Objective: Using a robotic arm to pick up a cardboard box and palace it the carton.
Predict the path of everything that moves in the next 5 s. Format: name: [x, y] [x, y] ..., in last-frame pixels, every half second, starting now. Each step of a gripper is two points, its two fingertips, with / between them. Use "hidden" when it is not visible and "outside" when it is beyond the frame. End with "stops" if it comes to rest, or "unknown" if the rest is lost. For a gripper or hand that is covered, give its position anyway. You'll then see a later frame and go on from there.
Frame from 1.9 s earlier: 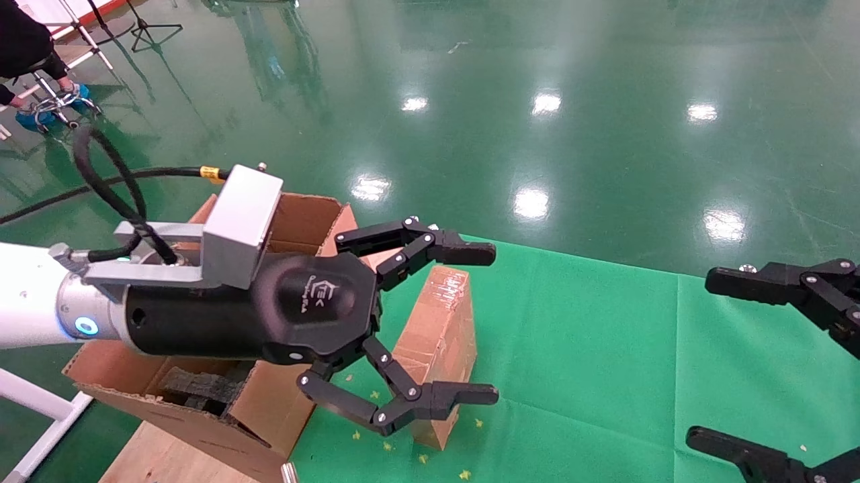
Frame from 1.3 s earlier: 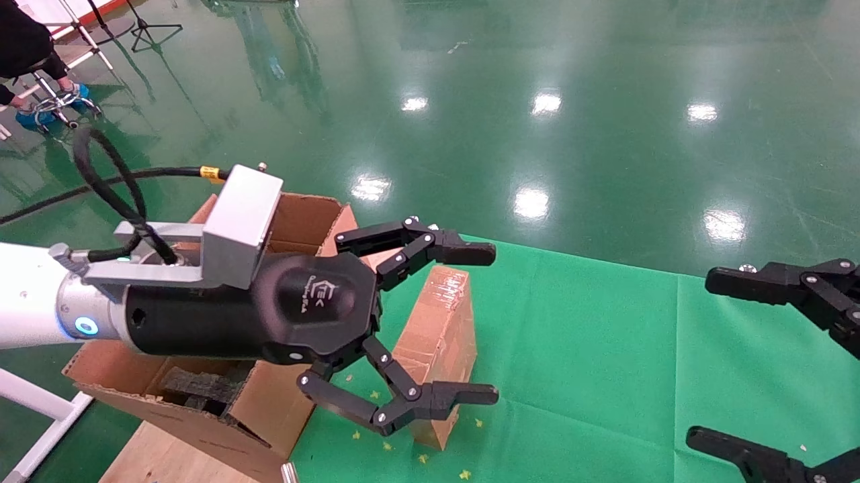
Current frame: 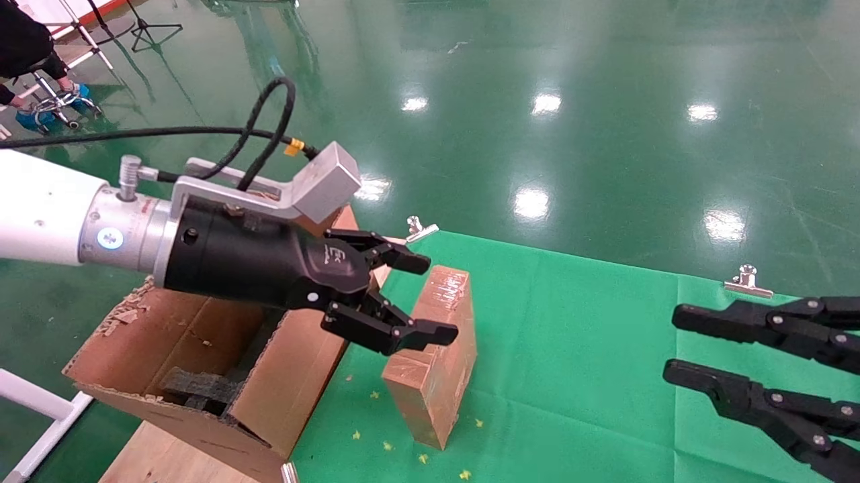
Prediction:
small taped cardboard box: [433, 354] [433, 354] [433, 354] [433, 354] [433, 354] [433, 354] [447, 369] [431, 262] [282, 124] [177, 193] [168, 248]
robot's left gripper: [436, 341]/[423, 280] [438, 337]/[413, 291] [444, 350]/[409, 311] [449, 372]/[412, 331] [450, 376]/[414, 335] [448, 373]/[418, 340] [443, 364]/[426, 346] [404, 238]/[395, 232] [241, 116]/[233, 114] [162, 187]/[155, 185] [152, 240]/[145, 237]
robot's right gripper: [788, 431]/[796, 365] [784, 404]/[787, 386] [785, 398]/[786, 391] [785, 398]/[786, 391] [785, 404]/[787, 385] [789, 434]/[798, 363] [809, 477]/[823, 340] outside/[836, 333] stops

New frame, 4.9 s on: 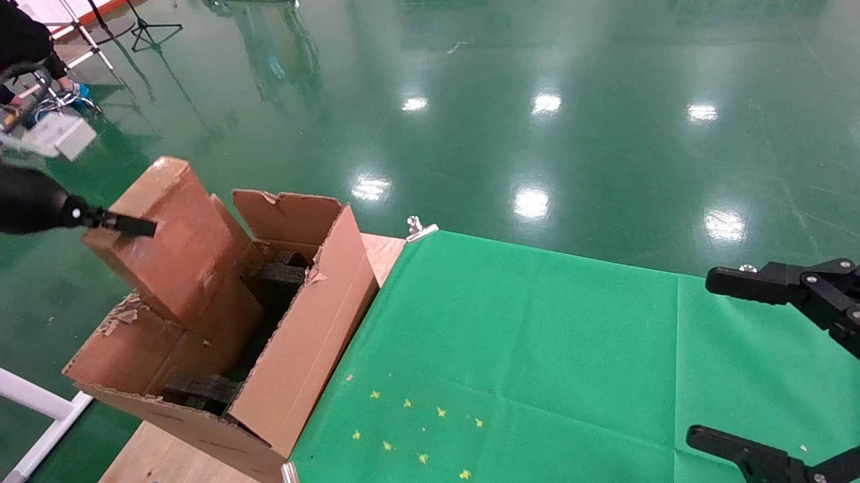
small taped cardboard box: [165, 241] [179, 275] [189, 301] [196, 315] [202, 324] [204, 327] [204, 327] [217, 334] [242, 350] stops
robot's left gripper: [152, 231]/[146, 229] [159, 268]/[153, 266] [171, 295]/[165, 293] [184, 318]/[178, 316] [191, 337]/[185, 336] [192, 339]/[187, 338] [192, 336]/[184, 334] [198, 333]/[178, 328] [219, 282]/[183, 277] [268, 207]/[233, 212] [312, 170]/[286, 190]

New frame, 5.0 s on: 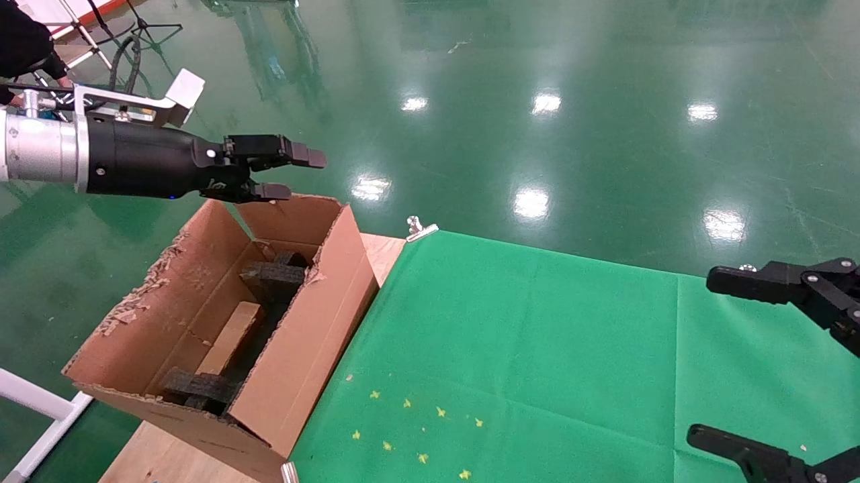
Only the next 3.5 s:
robot's left gripper: [312, 170]/[286, 190] [347, 180]/[322, 188] [396, 206]/[376, 190] [435, 253]/[423, 207] [464, 342]/[463, 249] [473, 420]/[482, 292] [472, 408]/[479, 285] [472, 404]/[479, 283]

